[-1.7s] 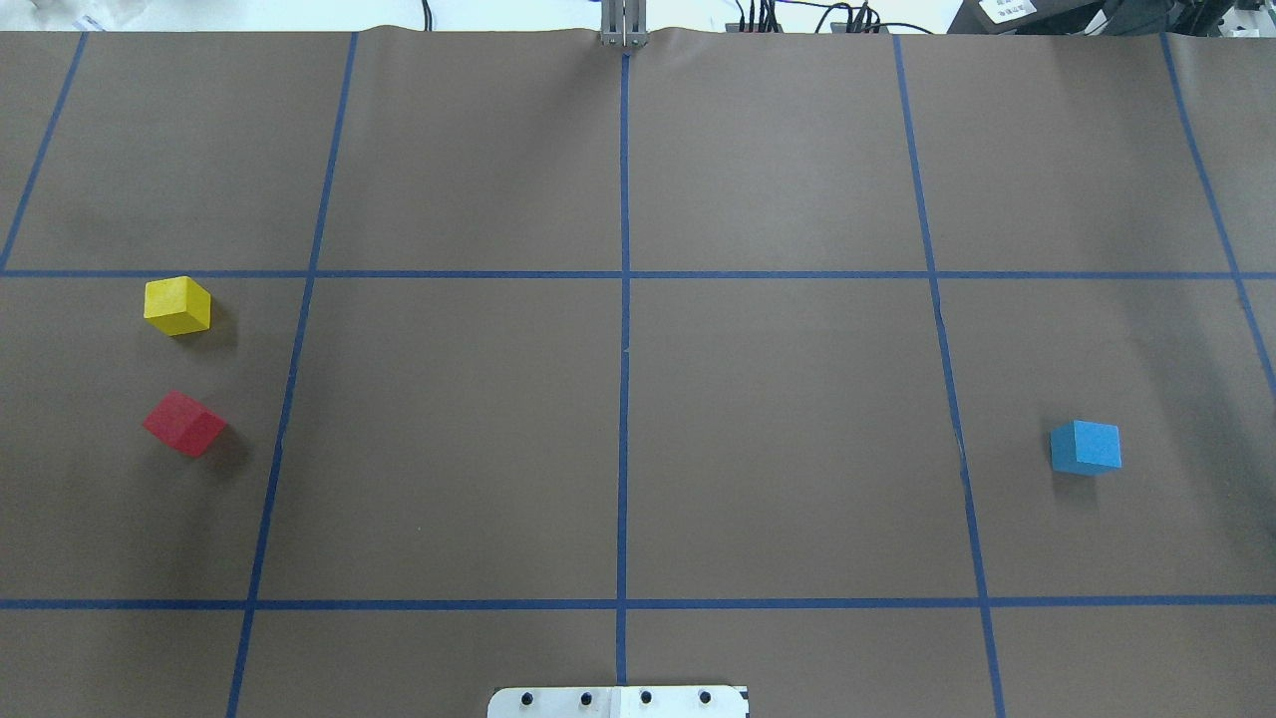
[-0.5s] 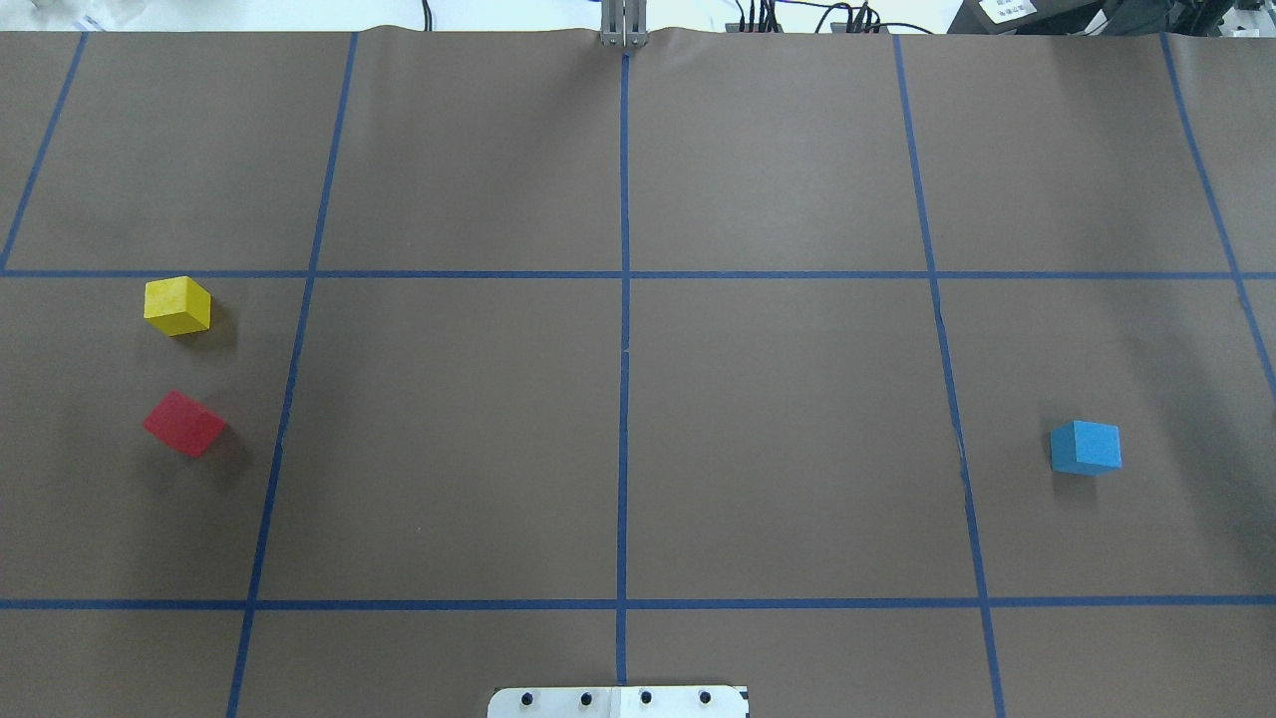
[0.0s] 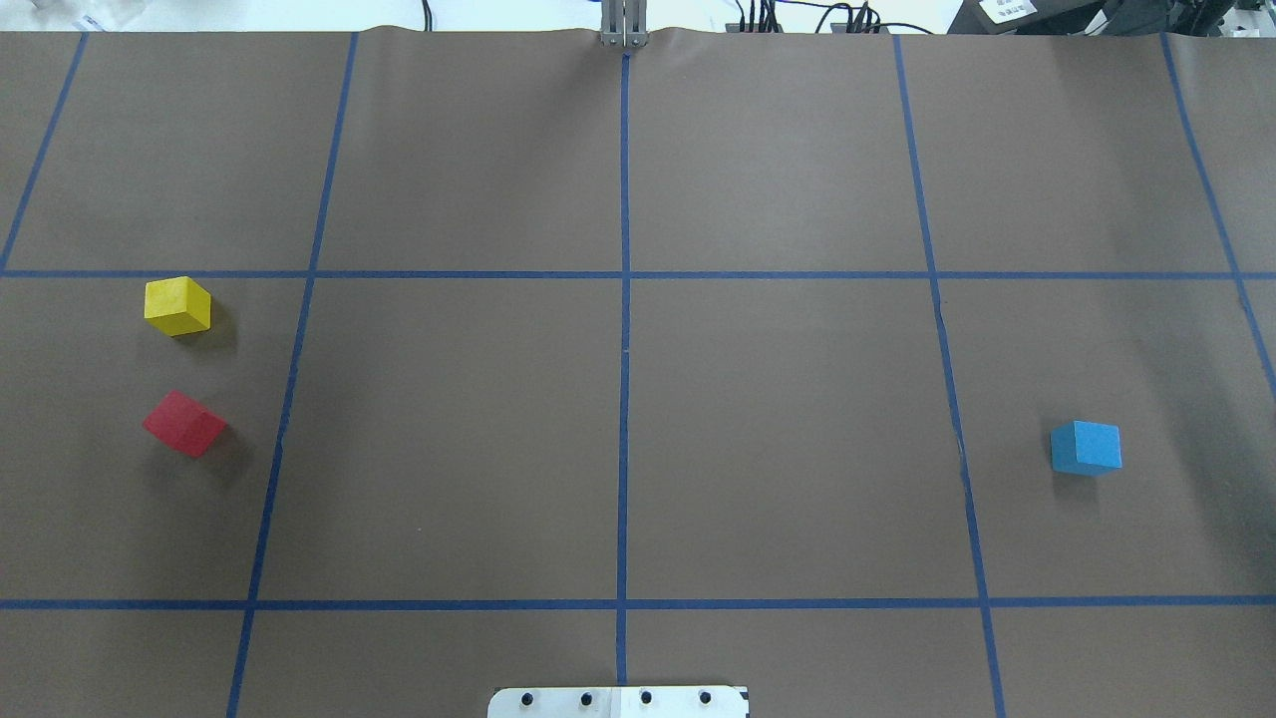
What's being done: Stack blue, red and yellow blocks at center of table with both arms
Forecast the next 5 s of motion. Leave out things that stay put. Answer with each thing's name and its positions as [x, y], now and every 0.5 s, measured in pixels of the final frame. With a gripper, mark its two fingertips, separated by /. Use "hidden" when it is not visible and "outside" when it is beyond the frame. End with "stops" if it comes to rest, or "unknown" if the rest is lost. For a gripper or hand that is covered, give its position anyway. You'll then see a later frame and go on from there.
blue block: [1087, 447] [1087, 447] [1087, 447] [1087, 447] [1087, 447] [1087, 447] [1087, 447] [1057, 412] [1010, 356] [985, 327] hidden
robot's right gripper: outside [1176, 320]/[1244, 320] [1072, 383]/[1144, 386] [1063, 419]/[1136, 421] [1078, 443]/[1152, 442] [1068, 453]/[1142, 450] [1057, 457]/[1131, 453] [1055, 442]/[1100, 440] [995, 353]/[1038, 355] [790, 265]/[836, 262] [647, 307]/[690, 304]

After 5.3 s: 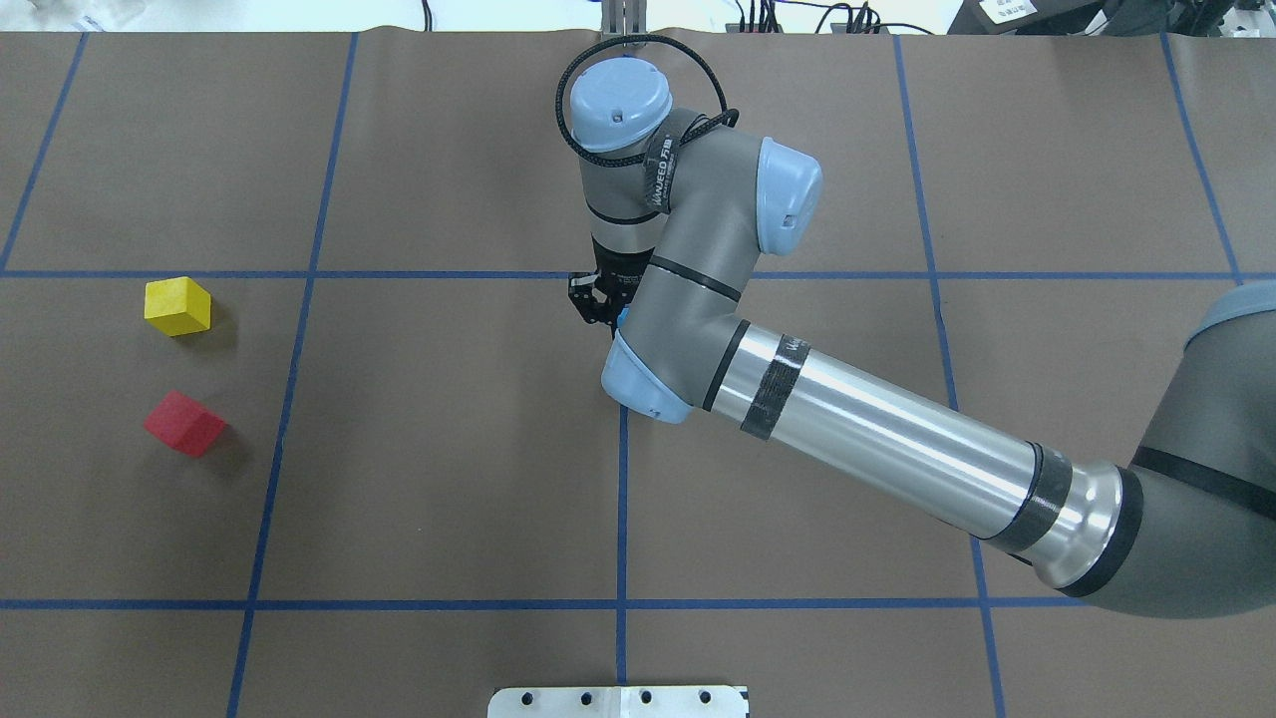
blue block: [634, 323] [621, 332] [617, 340] [611, 354] stops
robot's left gripper: outside outside outside outside outside outside/[23, 277] [55, 335]/[142, 344] [111, 372]/[188, 397] [121, 384]/[191, 417] [124, 389]/[192, 420] [137, 391]/[204, 422]
robot's right gripper: [622, 332]/[664, 330] [601, 335]/[644, 336] [599, 344]/[641, 345] [583, 340]/[651, 342] [618, 293]/[693, 297] [809, 243]/[884, 236] [928, 236]/[1001, 219] [944, 238]/[1017, 221] stops

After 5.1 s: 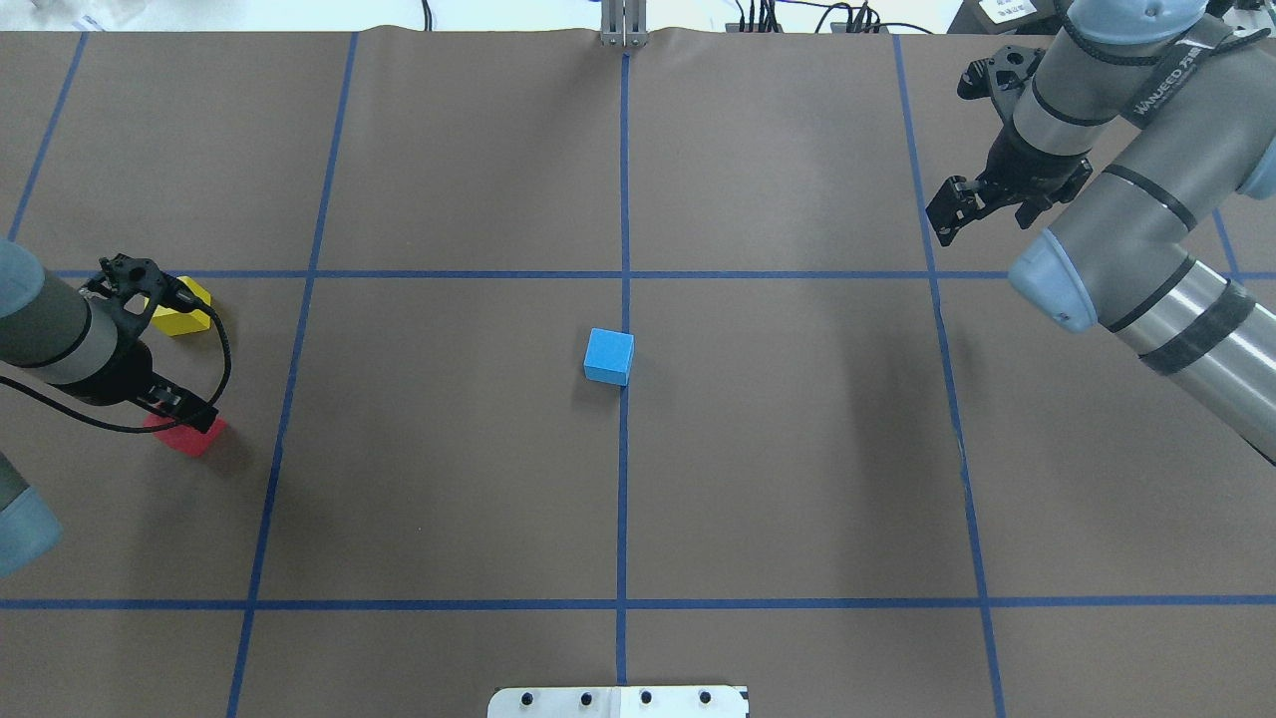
red block: [183, 425] [183, 425] [186, 426] [193, 433] [286, 396] [464, 339] [580, 323] [591, 332] [601, 340] stops
robot's left gripper: [138, 391]/[205, 422] [145, 399]/[210, 431] [151, 407]/[211, 436] [176, 422]/[213, 440] [249, 385]/[294, 399] [440, 333]/[490, 338] [574, 316]/[620, 320] [585, 335]/[630, 341] stops
robot's right gripper: [944, 240]/[1017, 224] [945, 241]/[1017, 225] [944, 240]/[1017, 224] [951, 234]/[1024, 219] [966, 226]/[1040, 212] [981, 227]/[1054, 213] stops

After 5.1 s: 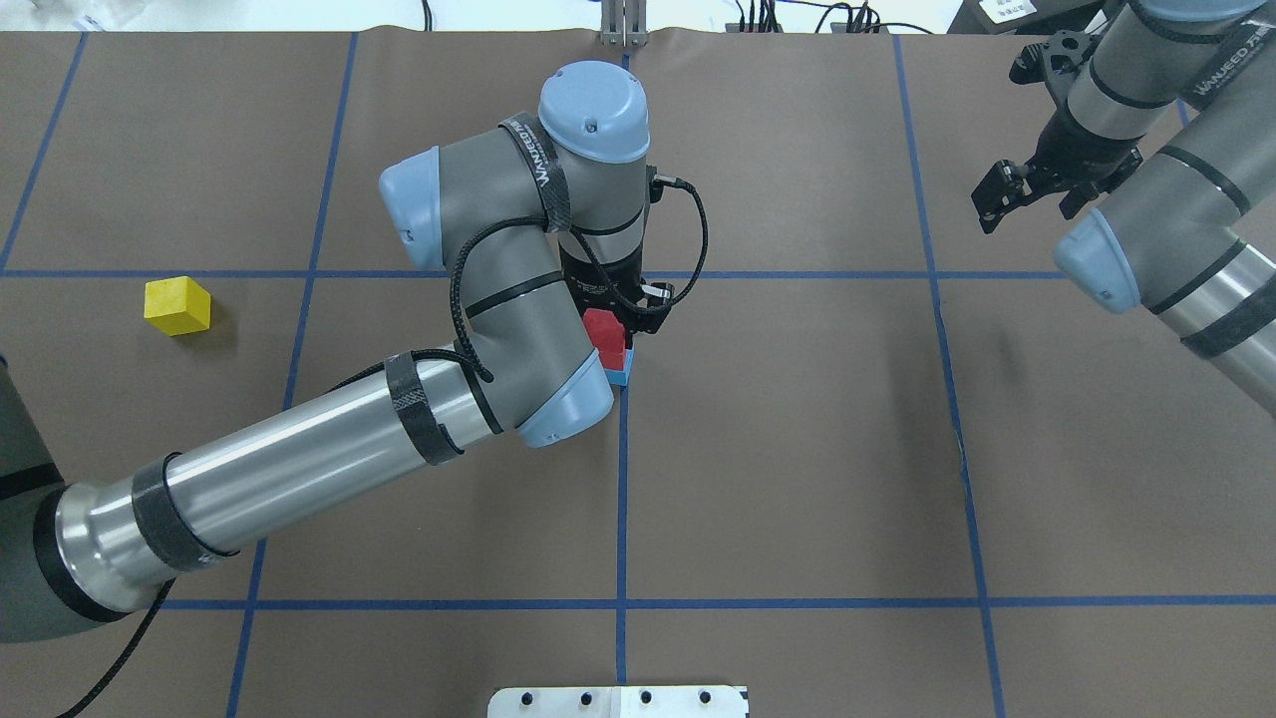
robot's left gripper: [582, 334]/[626, 341] [585, 329]/[629, 336] [570, 322]/[635, 332] [558, 304]/[636, 316] [361, 249]/[446, 266] [89, 234]/[178, 250] [79, 257]/[159, 257] [126, 280]/[203, 278] [136, 295]/[212, 298] [132, 298]/[207, 305] [140, 302]/[203, 306]

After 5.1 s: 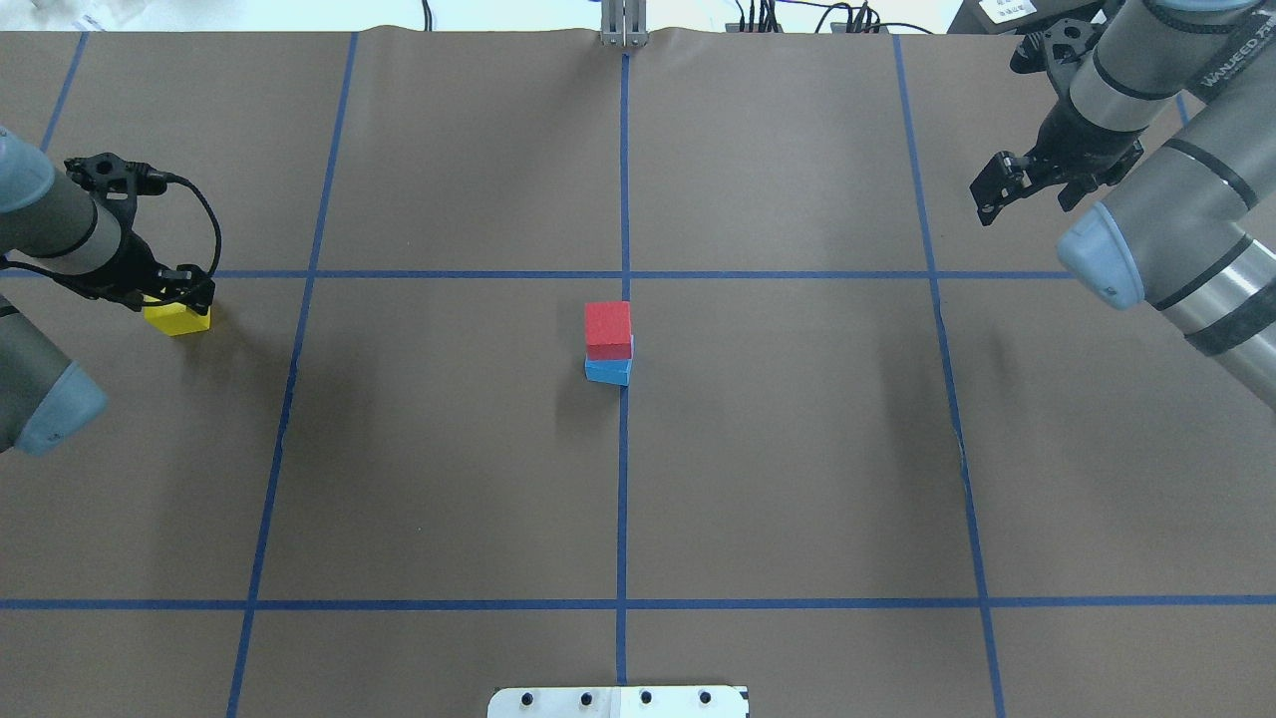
yellow block: [177, 305] [194, 246] [238, 201] [449, 237] [504, 257] [559, 276] [607, 295] [610, 307] [609, 312] stops
robot's left gripper: [140, 302]/[203, 306] [141, 281]/[186, 282] [199, 191]/[252, 191] [436, 246]/[490, 245] [588, 281]/[638, 280] [594, 288]/[642, 287] [583, 295]/[630, 295] [586, 306]/[633, 306] [586, 314]/[633, 314] [583, 316]/[630, 317] [563, 314]/[645, 314]
robot's right gripper: [985, 219]/[1059, 206] [983, 217]/[1058, 203] [986, 213]/[1062, 200] [989, 211]/[1064, 198] [994, 207]/[1070, 194] [997, 206]/[1073, 193] [998, 206]/[1074, 193] stops

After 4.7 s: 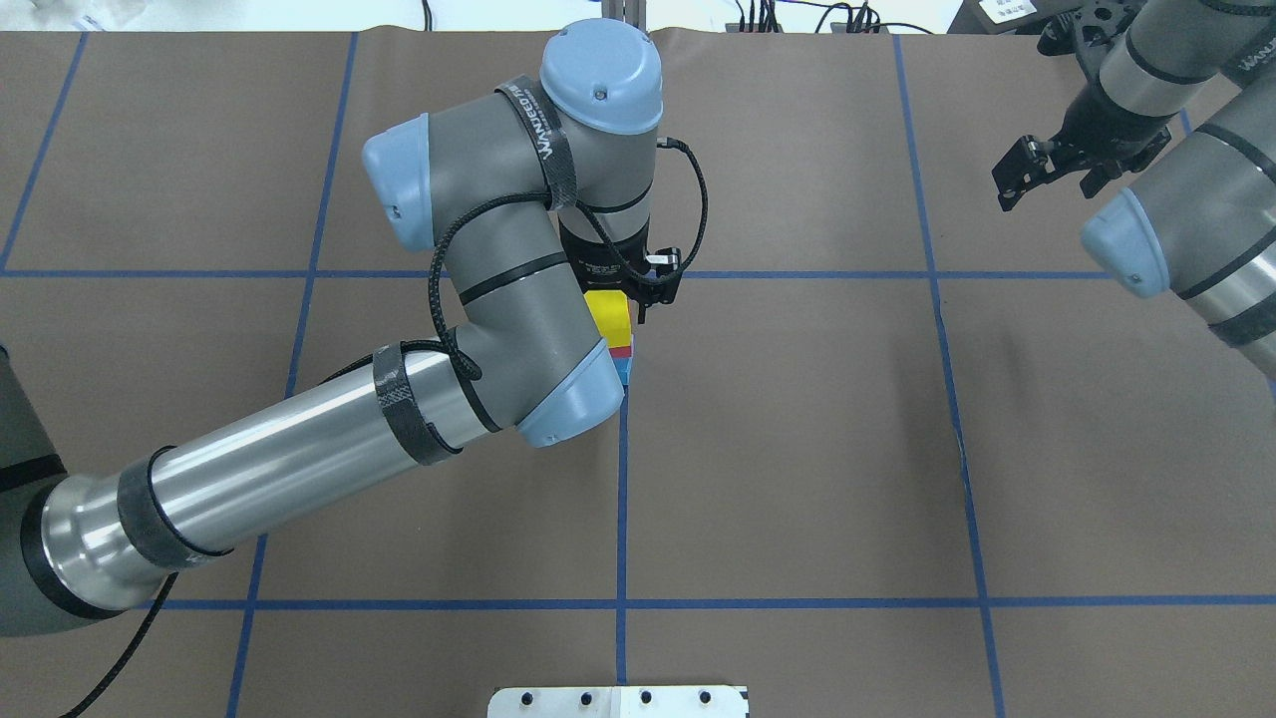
robot's left gripper: [577, 317]/[631, 317] [564, 313]/[646, 313] [424, 297]/[512, 305] [48, 210]/[141, 237] outside outside outside stops
robot's right gripper: [1005, 205]/[1081, 193] [1007, 203]/[1084, 190] [1033, 207]/[1110, 197] [1081, 200]/[1162, 190] [1214, 200]/outside outside outside outside outside outside outside

